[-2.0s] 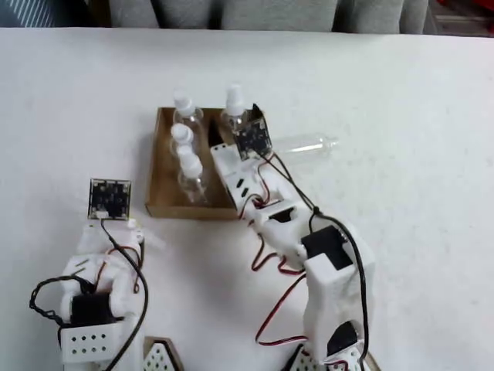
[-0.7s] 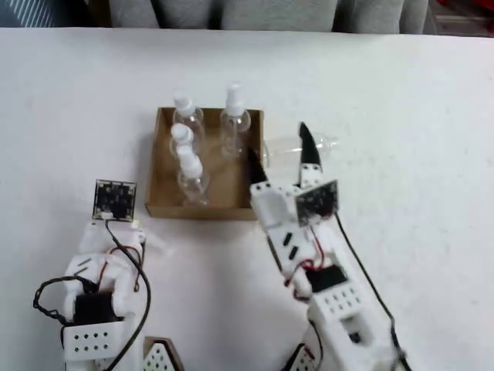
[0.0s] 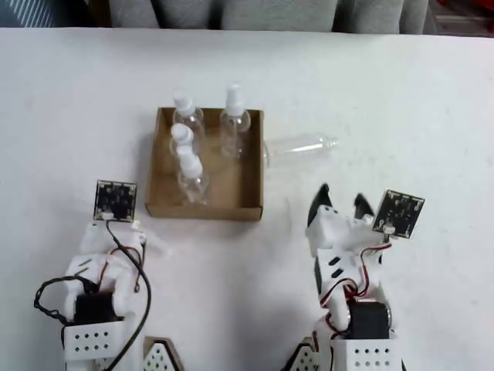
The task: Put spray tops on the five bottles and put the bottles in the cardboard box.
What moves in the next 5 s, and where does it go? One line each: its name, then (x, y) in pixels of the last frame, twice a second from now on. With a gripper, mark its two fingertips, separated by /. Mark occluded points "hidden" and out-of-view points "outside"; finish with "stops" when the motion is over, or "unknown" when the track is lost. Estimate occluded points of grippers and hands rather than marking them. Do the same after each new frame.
clear plastic bottle: (299, 150) (299, 150) (299, 150) (299, 150) (299, 150) (299, 152) (303, 153) (319, 170) (331, 202) (332, 218) (331, 229)
right gripper: (325, 183)/(360, 193) (329, 193)/(347, 199) (330, 187)/(337, 191) (318, 154)/(328, 160) (306, 136)/(327, 151) (304, 135)/(324, 153) (305, 140)/(320, 159) (303, 166)/(331, 171) (309, 196)/(341, 194) (310, 210)/(342, 204) (310, 219)/(341, 209)

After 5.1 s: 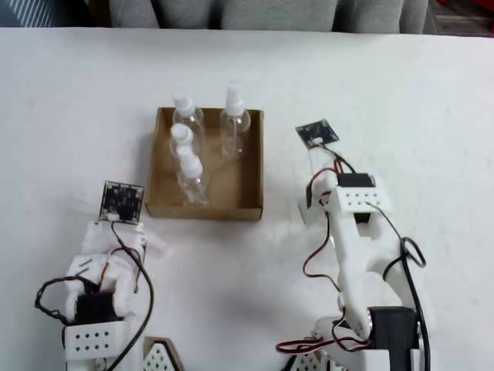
clear plastic bottle: (331, 231) (326, 238) (328, 245) (328, 244) (329, 242) (329, 240) (342, 234) (355, 228) (363, 223) (363, 221) (363, 219)
right gripper: (310, 221)/(341, 210) (309, 228)/(338, 216) (307, 240)/(336, 223) (306, 239)/(335, 222) (306, 235)/(335, 219) (306, 231)/(335, 216) (323, 221)/(353, 213) (339, 210)/(371, 210) (349, 203)/(381, 209) stops

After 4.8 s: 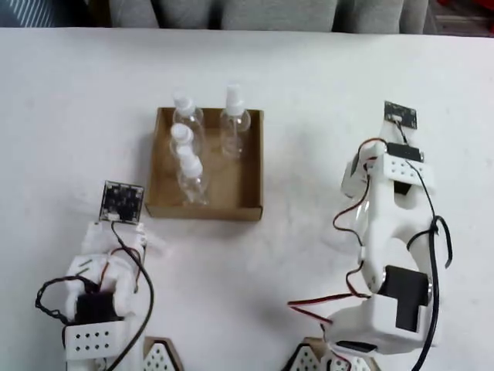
clear plastic bottle: (363, 220) (364, 218) (359, 205) (351, 183) (342, 173) (331, 182) (324, 187) stops
left gripper: (123, 240)/(133, 241) (123, 240)/(133, 241) (123, 240)/(133, 241) (123, 240)/(133, 241) (121, 238)/(132, 239) (117, 231)/(129, 233) (119, 227)/(133, 233) (131, 227)/(149, 242) (143, 227)/(164, 252) (143, 227)/(149, 262) (143, 227)/(137, 269)
right gripper: (349, 200)/(382, 209) (349, 201)/(382, 210) (343, 190)/(377, 197) (333, 173)/(370, 176) (322, 167)/(360, 167) (311, 178)/(349, 177) (305, 185)/(342, 183) stops

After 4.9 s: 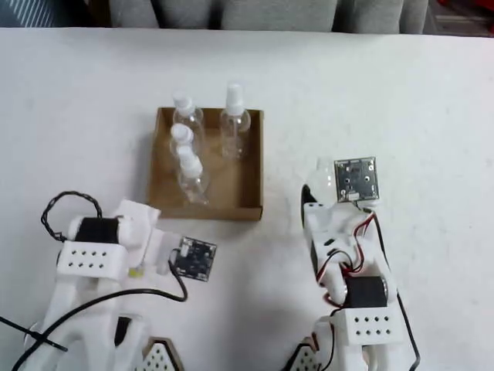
clear plastic bottle: (324, 187) (324, 187) (324, 187) (324, 187) (324, 187) (303, 204) (281, 221) (288, 207) (292, 193) (280, 198) (263, 203)
white spray top with tube: hidden hidden hidden hidden (127, 238) (125, 191) (132, 144) (173, 130) (196, 97) (201, 105) (213, 115)
left gripper: (143, 227)/(137, 271) (144, 225)/(135, 260) (149, 223)/(141, 263) (140, 230)/(135, 252) (126, 230)/(125, 247) (119, 195)/(128, 205) (124, 157)/(142, 161) (163, 123)/(186, 126) (179, 79)/(207, 78) (182, 82)/(209, 77) (195, 92)/(221, 87)
right gripper: (306, 184)/(343, 182) (306, 184)/(343, 182) (306, 184)/(343, 182) (306, 183)/(343, 182) (306, 183)/(343, 182) (283, 203)/(318, 195) (259, 222)/(293, 208) (267, 206)/(302, 193) (273, 192)/(309, 180) (260, 199)/(295, 184) (245, 205)/(280, 188)

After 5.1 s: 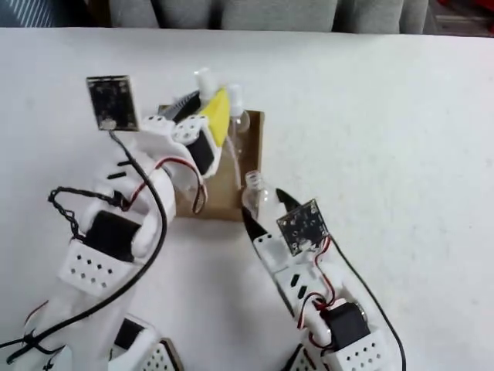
clear plastic bottle: (260, 203) (259, 205) (260, 205) (261, 204) (267, 203) (272, 203) (273, 203) (275, 203) (276, 204) (278, 206) (286, 202)
white spray top with tube: (218, 114) (203, 94) (222, 116) (241, 138) (257, 157) (263, 166) (264, 168) (264, 167) (266, 168) (268, 172) (280, 171)
left gripper: (199, 91)/(225, 87) (181, 74)/(205, 66) (202, 95)/(227, 89) (224, 117)/(248, 112) (243, 137)/(266, 136) (250, 148)/(273, 149) (250, 150)/(274, 151) (251, 149)/(275, 151) (253, 151)/(276, 153) (256, 157)/(279, 158) (259, 162)/(284, 166)
right gripper: (242, 206)/(277, 189) (241, 209)/(276, 191) (241, 209)/(276, 191) (242, 209)/(276, 191) (247, 208)/(281, 189) (251, 208)/(284, 189) (253, 208)/(285, 189) (254, 208)/(287, 188) (257, 209)/(290, 190) (259, 212)/(291, 193) (267, 206)/(301, 189)

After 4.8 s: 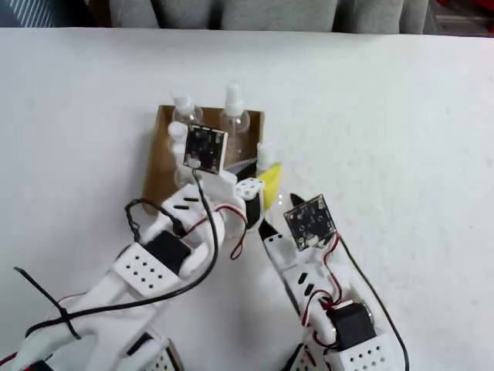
clear plastic bottle: (278, 206) (299, 194) (320, 182) (313, 177) (299, 172) (287, 180) (282, 189) (281, 192) (273, 186) (260, 175) (246, 165)
white spray top with tube: (269, 175) (296, 165) (323, 156) (318, 148) (304, 140) (293, 145) (291, 157) (295, 166) (288, 163) (277, 159) (266, 154)
left gripper: (257, 161)/(280, 162) (261, 165)/(290, 171) (265, 168)/(301, 181) (272, 191)/(301, 204) (280, 219)/(300, 232) (277, 227)/(296, 243) (273, 222)/(291, 239) (272, 217)/(289, 233) (236, 219)/(253, 233) (177, 222)/(194, 232) (118, 225)/(134, 231)
right gripper: (259, 213)/(291, 193) (279, 197)/(315, 183) (300, 181)/(339, 173) (293, 172)/(332, 164) (278, 165)/(318, 156) (266, 173)/(307, 163) (264, 182)/(304, 172) (266, 185)/(305, 175) (259, 181)/(299, 170) (248, 175)/(288, 162) (237, 168)/(278, 154)

